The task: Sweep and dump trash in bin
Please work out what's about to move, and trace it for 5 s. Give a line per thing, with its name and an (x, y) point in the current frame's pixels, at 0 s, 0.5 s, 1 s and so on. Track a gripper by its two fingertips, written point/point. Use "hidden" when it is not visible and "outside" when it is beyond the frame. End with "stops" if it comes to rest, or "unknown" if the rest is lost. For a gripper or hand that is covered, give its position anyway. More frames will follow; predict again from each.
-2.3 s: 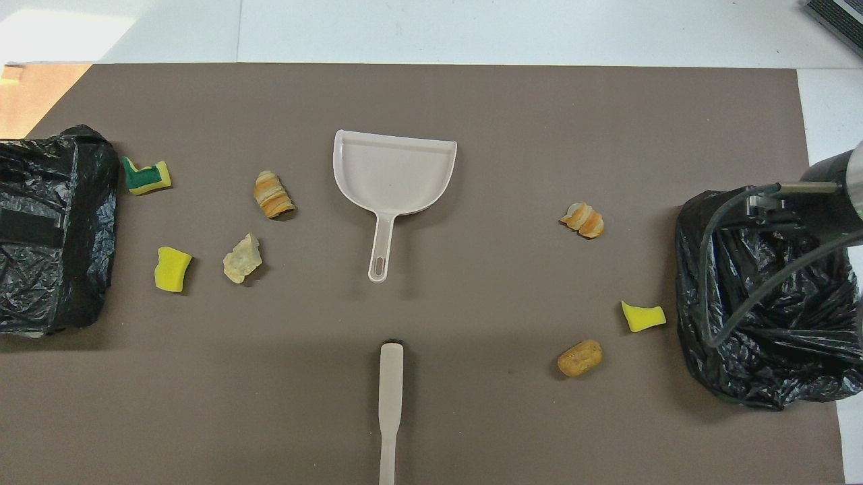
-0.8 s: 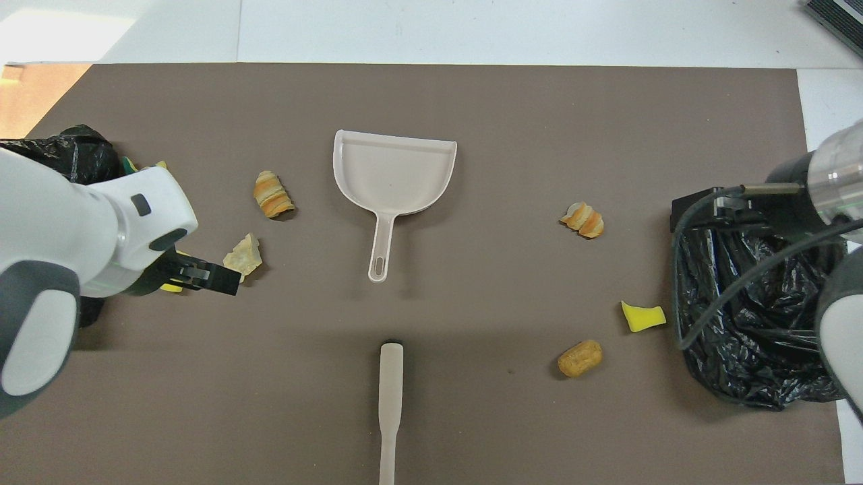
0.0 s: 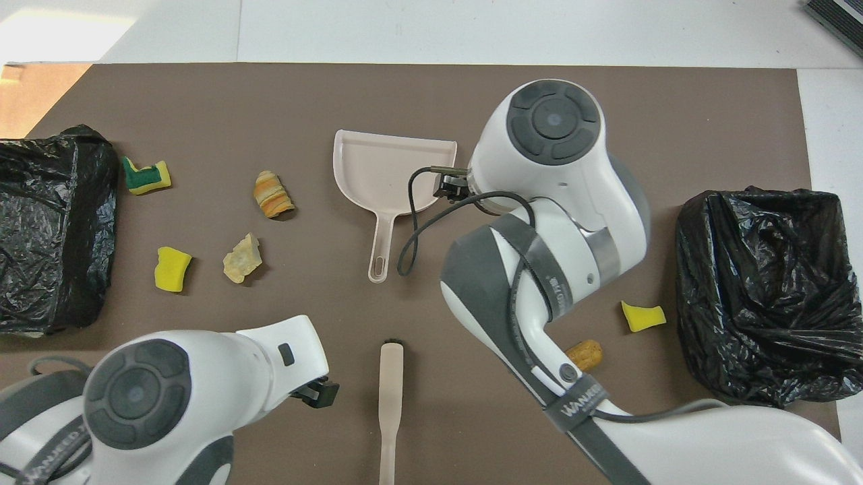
beige dustpan: (392, 186) (392, 186) (392, 186) (392, 186) (392, 186) (396, 182) (415, 171) (455, 167) (479, 174) (485, 179) (478, 188)
beige hand brush: (390, 418) (390, 418) (390, 418) (390, 418) (388, 418) (364, 409) (291, 367) (186, 290) (119, 219) (123, 189) (180, 213)
green and yellow sponge piece: (146, 175) (146, 175) (146, 175) (146, 175) (146, 175) (146, 175) (146, 175) (146, 175) (146, 175) (152, 177) (200, 191)
robot's left gripper: (318, 378)/(262, 356) (374, 427)/(322, 407) (415, 466)/(364, 451) (414, 464)/(371, 453) (405, 460)/(378, 456) (374, 453)/(359, 452) (306, 399)/(289, 401) (205, 323)/(187, 326) (131, 247)/(113, 249) (115, 212)/(98, 213) (191, 239)/(176, 240)
robot's right gripper: (515, 207)/(458, 197) (443, 206)/(392, 195) (415, 220)/(364, 213) (408, 224)/(359, 218) (406, 226)/(362, 221) (394, 226)/(378, 224) (429, 205)/(412, 206) (486, 189)/(471, 199) (541, 183)/(532, 196) (536, 177)/(532, 193) (526, 187)/(523, 203)

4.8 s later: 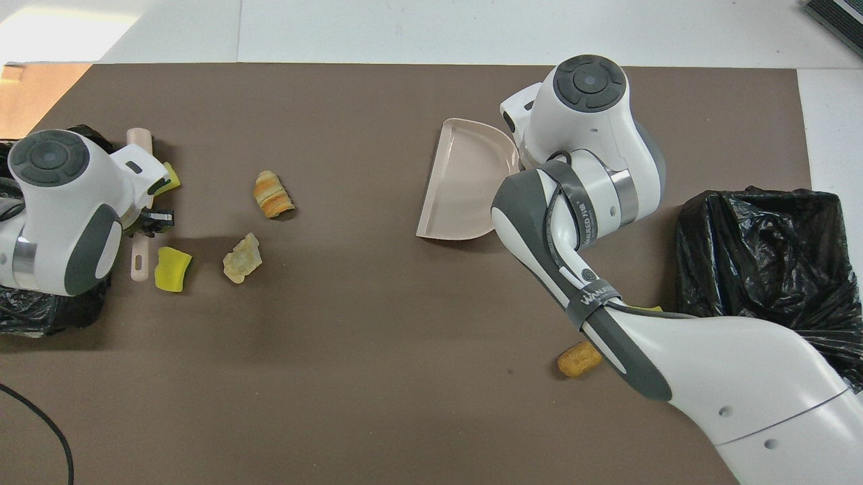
beige dustpan: (481, 186) (473, 192) (472, 202) (468, 201) (467, 201) (466, 201) stops
beige hand brush: (140, 202) (236, 230) (217, 238) (172, 264) (123, 303) (191, 293) (297, 275) (352, 256) (397, 253) (381, 233) (303, 232)
green and yellow sponge piece: (160, 179) (257, 210) (244, 226) (212, 237) (203, 238) (224, 219) (278, 196) (313, 184) (335, 207) stops
yellow sponge piece: (173, 268) hidden hidden (173, 268) (173, 268) (207, 253) (312, 237) (366, 217) (410, 211) (404, 193) (396, 194)
striped croissant piece: (274, 195) (299, 196) (321, 198) (321, 198) (321, 198) (321, 198) (321, 197) (351, 178) (358, 176) stops
pale bread chunk: (243, 259) (244, 261) (248, 260) (247, 260) (247, 260) (250, 260) (341, 248) (392, 247) (428, 253) (435, 250) (434, 248)
robot's left gripper: (149, 229)/(133, 230) (251, 260)/(236, 260) (227, 266)/(211, 267) (180, 289)/(164, 295) (138, 328)/(123, 336) (209, 317)/(194, 323) (314, 298)/(301, 303) (370, 279)/(358, 285) (428, 277)/(415, 283) (398, 257)/(384, 263) (308, 258)/(294, 263)
robot's right gripper: (532, 182)/(528, 198) (524, 188)/(521, 204) (523, 186)/(524, 202) (519, 185)/(520, 201) (519, 186)/(521, 202) (520, 186)/(521, 202) (516, 193)/(517, 209) stops

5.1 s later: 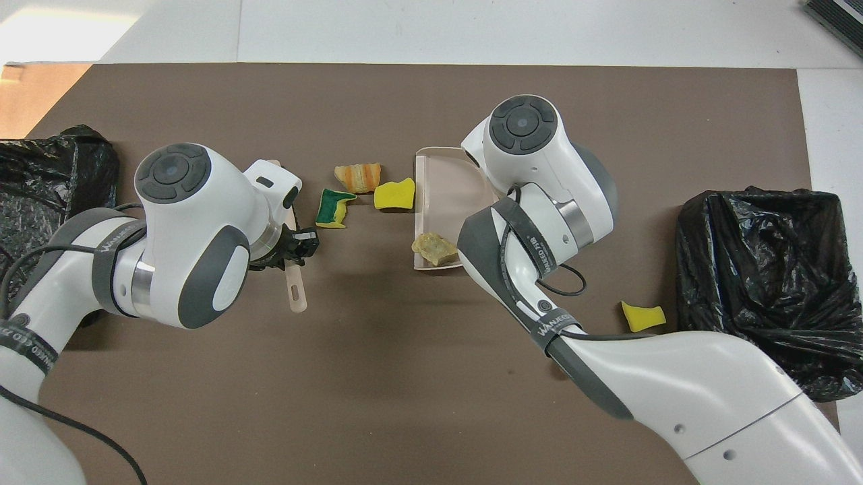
beige dustpan: (467, 207) (467, 207) (468, 206) (473, 205) (472, 205) (472, 205) (472, 205) (475, 205) (478, 204) (487, 199) (504, 188)
beige hand brush: (285, 232) (323, 220) (402, 226) (417, 238) (368, 218) (348, 205) (390, 209) (397, 237) (343, 228) (325, 249) (371, 313)
green and yellow sponge piece: (334, 207) (351, 204) (432, 213) (459, 207) (444, 202) (444, 202) (446, 203) (461, 207) (461, 205) (469, 200) (486, 188)
yellow sponge piece: (394, 194) (401, 194) (473, 197) (484, 201) (477, 203) (477, 203) (477, 205) (477, 215) (483, 210) (491, 206) (510, 196)
striped croissant piece: (359, 176) (365, 170) (405, 148) (421, 152) (407, 147) (408, 147) (433, 161) (460, 178) (455, 165) (464, 160) (483, 147)
pale bread chunk: (434, 248) (435, 248) (439, 246) (451, 245) (448, 243) (448, 243) (448, 243) (450, 242) (453, 240) (461, 235) (478, 224)
robot's left gripper: (299, 258)/(285, 262) (337, 244)/(324, 246) (412, 256)/(398, 256) (424, 272)/(410, 270) (366, 246)/(352, 246) (354, 233)/(341, 232) (396, 245)/(384, 241) (397, 269)/(383, 264) (343, 255)/(329, 252) (324, 275)/(308, 275) (380, 350)/(365, 350)
robot's right gripper: (519, 196)/(519, 212) (519, 196)/(519, 212) (522, 195)/(521, 211) (524, 195)/(523, 211) (524, 195)/(524, 211) (525, 194)/(524, 211) (525, 194)/(525, 211) (527, 194)/(526, 210) (527, 194)/(527, 210) (537, 190)/(537, 207) (550, 184)/(548, 201)

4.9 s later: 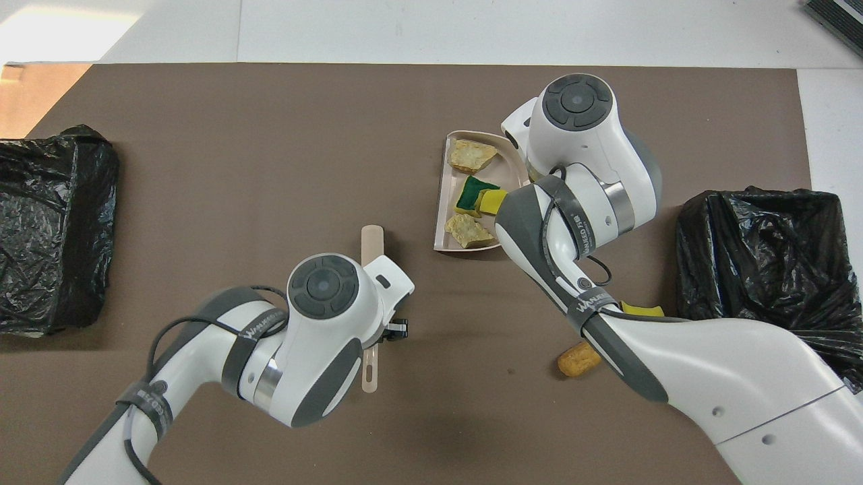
beige dustpan: (494, 195) (549, 166) (661, 186) (790, 260) (818, 301) (825, 302) (827, 301) (831, 299) (839, 295) (829, 276) (762, 231)
beige hand brush: (371, 306) (373, 339) (379, 357) stops
green and yellow sponge piece: (476, 195) (528, 168) (634, 190) (763, 263) (796, 301) (802, 302) (781, 300) (746, 297) (732, 297) (732, 298) hidden
yellow sponge piece: (498, 202) (558, 179) (668, 204) (799, 276) (834, 312) (838, 310) (818, 309) (786, 309) (774, 307) hidden hidden
striped croissant piece: (472, 155) (527, 123) (629, 143) (755, 216) (787, 257) (798, 257) (776, 259) (738, 263) (724, 264) (724, 264) hidden
pale bread chunk: (468, 230) (520, 206) (630, 234) (763, 309) (795, 347) (793, 347) (777, 342) (751, 335) (744, 331) (746, 330) hidden
robot's left gripper: (379, 331)/(365, 331) (386, 369)/(372, 370) (393, 386)/(377, 388) (392, 344)/(340, 352) (325, 268)/(272, 278) (235, 216)/(177, 219) (153, 222)/(88, 219) (156, 224)/(89, 221) (143, 234)/(71, 232) (136, 239)/(64, 238) (129, 237)/(56, 237)
robot's right gripper: (546, 187)/(545, 203) (612, 159)/(610, 177) (735, 183)/(736, 202) outside outside outside outside outside outside outside outside/(851, 281)

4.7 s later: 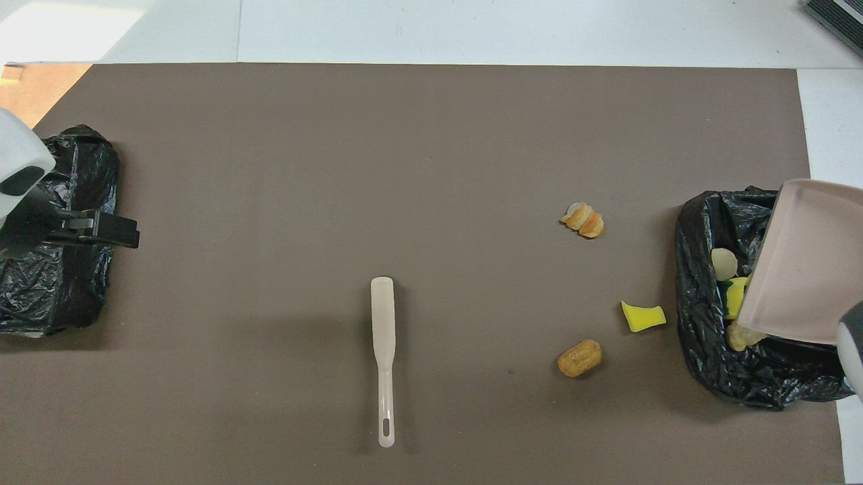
beige dustpan: (820, 267) (733, 214) (635, 166) (524, 145) (443, 151) (394, 166) (381, 173) (380, 177) (382, 185) stops
robot's right gripper: outside (817, 256)/(797, 272) (664, 217)/(643, 224) (535, 178)/(517, 180) (447, 192)/(430, 192) (407, 209)/(389, 210) (393, 217)/(376, 217) (390, 220)/(373, 219) (394, 219)/(369, 218) (402, 221)/(356, 217) (411, 273)/(352, 273)

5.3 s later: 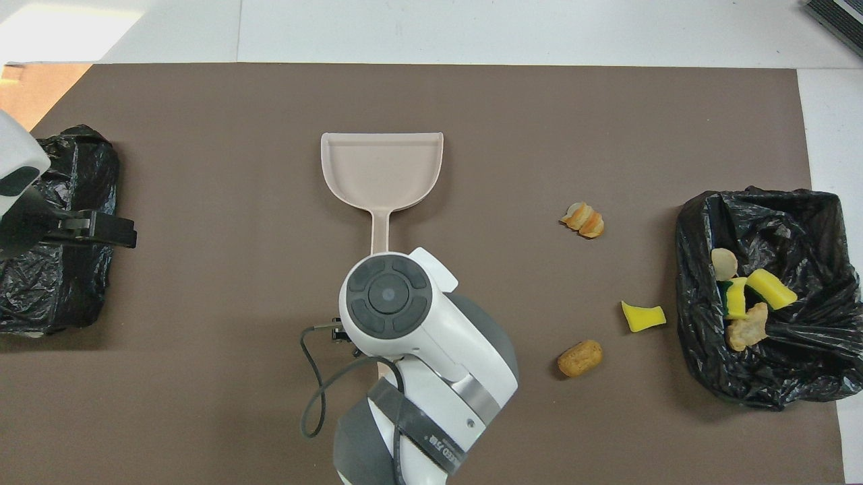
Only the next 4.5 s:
beige hand brush: (384, 356) (384, 356) (384, 356) (384, 356) (406, 350) (481, 339) (570, 330) (640, 339) (667, 367) (662, 374)
robot's left gripper: (129, 237)/(56, 237) (129, 237)/(56, 237) (129, 237)/(56, 237) (129, 237)/(56, 237) (129, 237)/(56, 237) (152, 226)/(79, 229) (277, 228)/(212, 222) (382, 227)/(329, 225) (397, 234)/(347, 233) (399, 249)/(369, 249)
robot's right gripper: (418, 332)/(361, 334) (419, 392)/(366, 397) (422, 406)/(370, 412) (405, 409)/(375, 412) (400, 408)/(385, 408) (501, 408)/(484, 407) (580, 385)/(563, 383) (644, 386)/(627, 383) (671, 426)/(653, 421) (671, 435)/(654, 432)

